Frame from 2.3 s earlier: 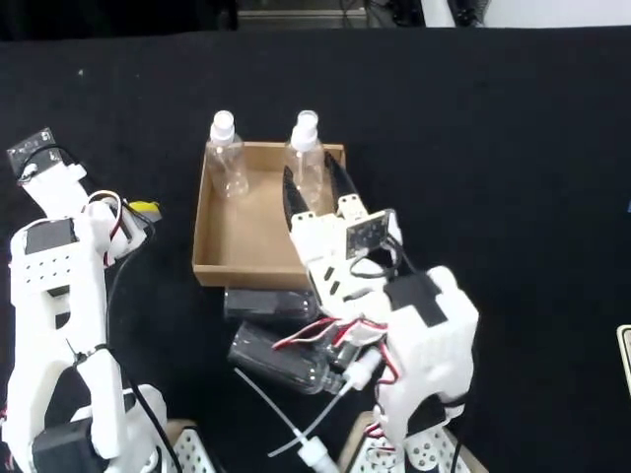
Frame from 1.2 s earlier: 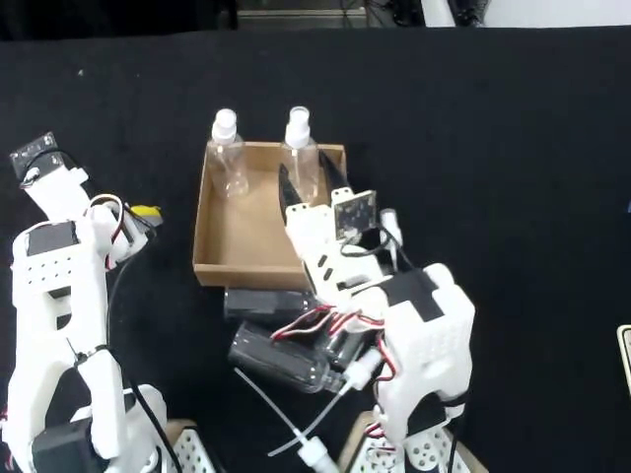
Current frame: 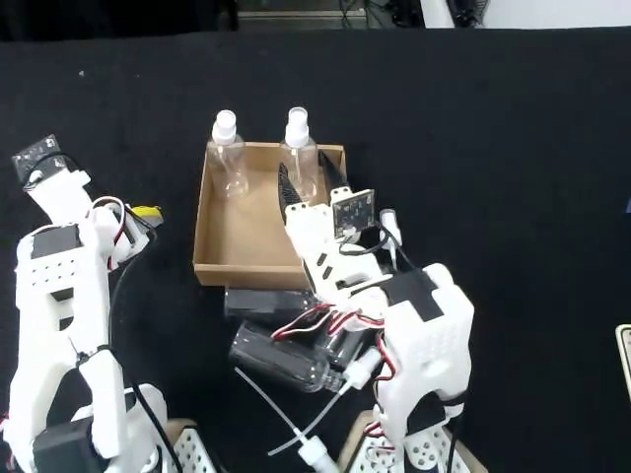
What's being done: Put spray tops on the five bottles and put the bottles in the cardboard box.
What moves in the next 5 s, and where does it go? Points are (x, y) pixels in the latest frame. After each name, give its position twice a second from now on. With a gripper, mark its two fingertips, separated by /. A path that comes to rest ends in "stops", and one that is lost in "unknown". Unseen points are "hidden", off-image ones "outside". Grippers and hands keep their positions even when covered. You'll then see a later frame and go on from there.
clear plastic bottle: (353, 317) (353, 317) (353, 317) (353, 317) (353, 317) (353, 317) (353, 317) (353, 317) (353, 317) (356, 322) (379, 322)
white spray top with tube: (345, 386) (345, 386) (345, 386) (345, 386) (345, 386) (345, 386) (345, 386) (345, 386) (345, 386) (350, 391) (364, 398)
left gripper: (109, 224)/(161, 208) (109, 224)/(161, 208) (109, 224)/(161, 208) (109, 224)/(161, 208) (109, 224)/(161, 208) (109, 224)/(161, 208) (110, 226)/(162, 211) (110, 226)/(162, 211) (115, 226)/(167, 211) (125, 228)/(177, 214) (129, 230)/(181, 216)
right gripper: (281, 163)/(319, 150) (286, 164)/(330, 150) (285, 164)/(343, 149) (285, 162)/(351, 147) (295, 173)/(364, 158) (388, 172)/(469, 173) (398, 213)/(465, 215) (386, 258)/(454, 254) (353, 292)/(412, 282) (347, 304)/(401, 307) (366, 305)/(409, 323)

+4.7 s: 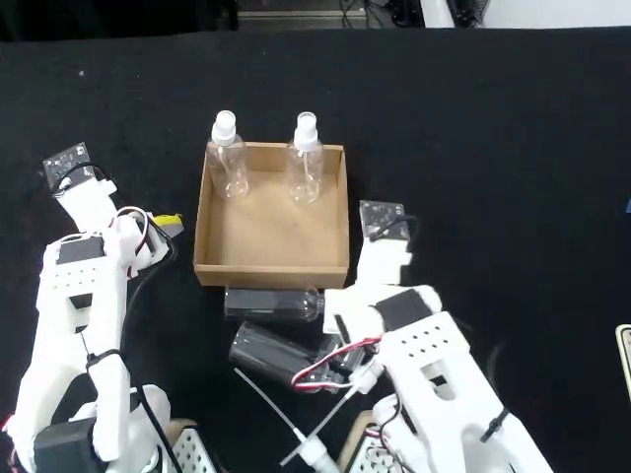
clear plastic bottle: (357, 323) (382, 325) (390, 301) (409, 240) (424, 209) (379, 242) stops
white spray top with tube: (352, 392) (368, 400) (374, 403) (374, 403) (374, 403) (374, 403) (374, 404) (377, 406) stops
left gripper: (129, 230)/(181, 216) (129, 230)/(181, 216) (126, 230)/(177, 215) (119, 232)/(171, 215) (117, 233)/(169, 215) (117, 233)/(169, 215) (117, 233)/(169, 215) (117, 245)/(171, 240) (117, 262)/(173, 272) (185, 324)/(214, 359) (268, 397)/(264, 448)
right gripper: (345, 308)/(396, 317) (369, 305)/(410, 325) (379, 279)/(416, 300) (396, 226)/(434, 235) (410, 211)/(449, 195) (392, 244)/(425, 228) (377, 226)/(412, 216) (419, 232)/(455, 229) (478, 244)/(513, 250) (541, 267)/(573, 282) (592, 297)/(617, 319)

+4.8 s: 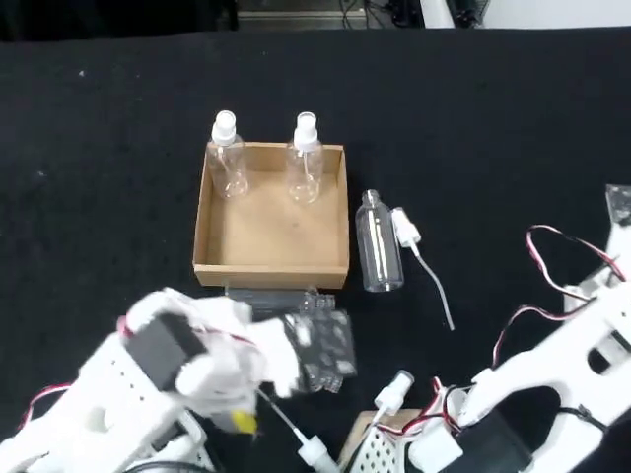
left gripper: (254, 379)/(253, 433) (288, 424)/(281, 470) (310, 423)/(307, 468) (310, 435)/(298, 471) (312, 441)/(298, 471) (312, 443)/(298, 471) (311, 446)/(299, 469) (313, 444)/(301, 468) (316, 442)/(302, 467) (317, 442)/(304, 467) (317, 449)/(305, 470)
right gripper: (582, 286)/(609, 306) (606, 313)/(629, 337) outside outside outside outside outside outside outside outside outside

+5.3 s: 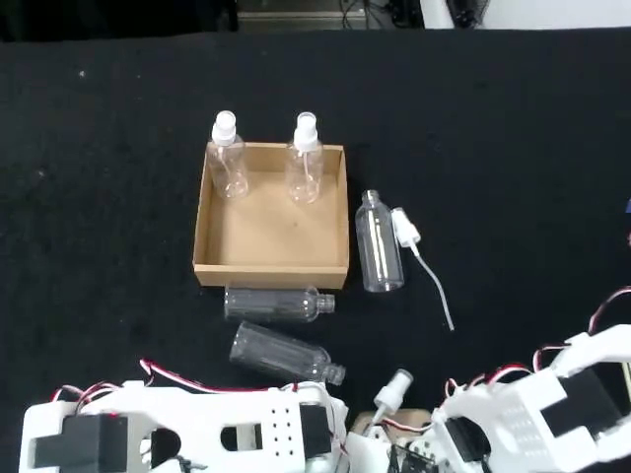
left gripper: (314, 450)/(304, 470) (298, 416)/(298, 440) (268, 372)/(281, 398) (261, 396)/(266, 431) (269, 431)/(266, 466) (271, 437)/(269, 464) (263, 415)/(264, 439) (214, 360)/(224, 377) (144, 293)/(165, 301) (91, 252)/(114, 252) (86, 245)/(108, 242)
right gripper: outside outside (606, 286)/(629, 310) (606, 286)/(629, 310) (606, 286)/(629, 310) (606, 286)/(629, 310) (603, 283)/(629, 308) (541, 262)/(576, 275) (442, 230)/(488, 224) (378, 220)/(432, 211) (360, 227)/(413, 221)

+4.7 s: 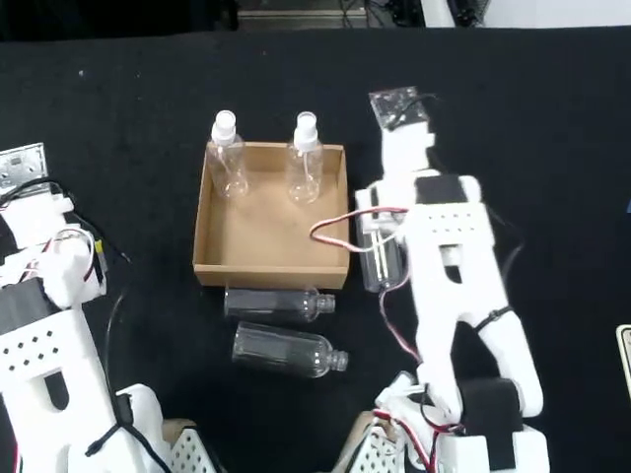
clear plastic bottle: (380, 242) (380, 242) (380, 247) (393, 245) (424, 233) hidden hidden hidden hidden hidden (511, 241)
left gripper: (75, 243)/(97, 239) (93, 245)/(115, 243) (93, 245)/(115, 243) (93, 245)/(115, 243) (93, 245)/(115, 243) (93, 245)/(115, 243) (93, 245)/(115, 243) (93, 245)/(115, 243) (92, 243)/(114, 241) (86, 228)/(109, 227) (81, 214)/(105, 214)
right gripper: (362, 223)/(418, 216) (359, 230)/(410, 225) (359, 234)/(403, 229) (371, 232)/(412, 227) (403, 221)/(444, 215) (487, 245)/(524, 255) (525, 259)/(560, 277) (524, 261)/(559, 278) (521, 259)/(556, 275) (509, 244)/(547, 257) (497, 229)/(537, 238)

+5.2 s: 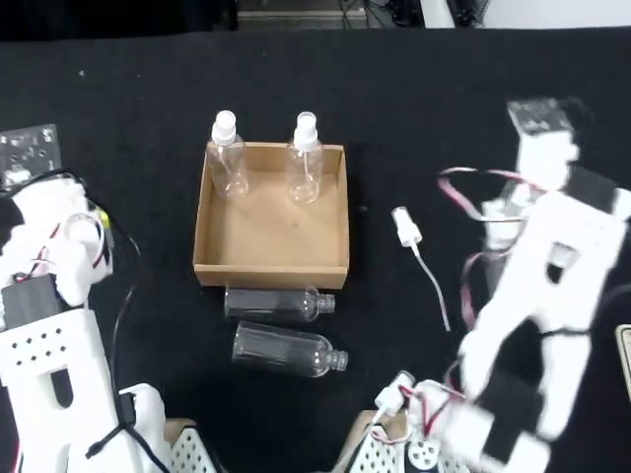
clear plastic bottle: (511, 241) (395, 206) (326, 208) (303, 220) (299, 222) (299, 222) (299, 222) (303, 220) (309, 217) (318, 210) (327, 203)
white spray top with tube: hidden (87, 103) (173, 78) (250, 76) (282, 84) (283, 96) (294, 111) (299, 137) (301, 168) (318, 165) (335, 162)
left gripper: (79, 208)/(103, 209) (62, 130)/(96, 122) (153, 65)/(196, 60) (230, 60)/(277, 65) (265, 68)/(309, 78) (268, 80)/(310, 93) (280, 96)/(320, 109) (241, 126)/(296, 136) (187, 160)/(262, 165) (153, 187)/(220, 177) (118, 213)/(177, 190)
right gripper: (492, 223)/(533, 231) (364, 186)/(415, 172) (289, 195)/(339, 168) (268, 210)/(313, 179) (264, 213)/(308, 181) (264, 213)/(308, 181) (264, 213)/(308, 181) (269, 206)/(314, 178) (274, 197)/(322, 173) (288, 187)/(336, 169) (301, 177)/(350, 164)

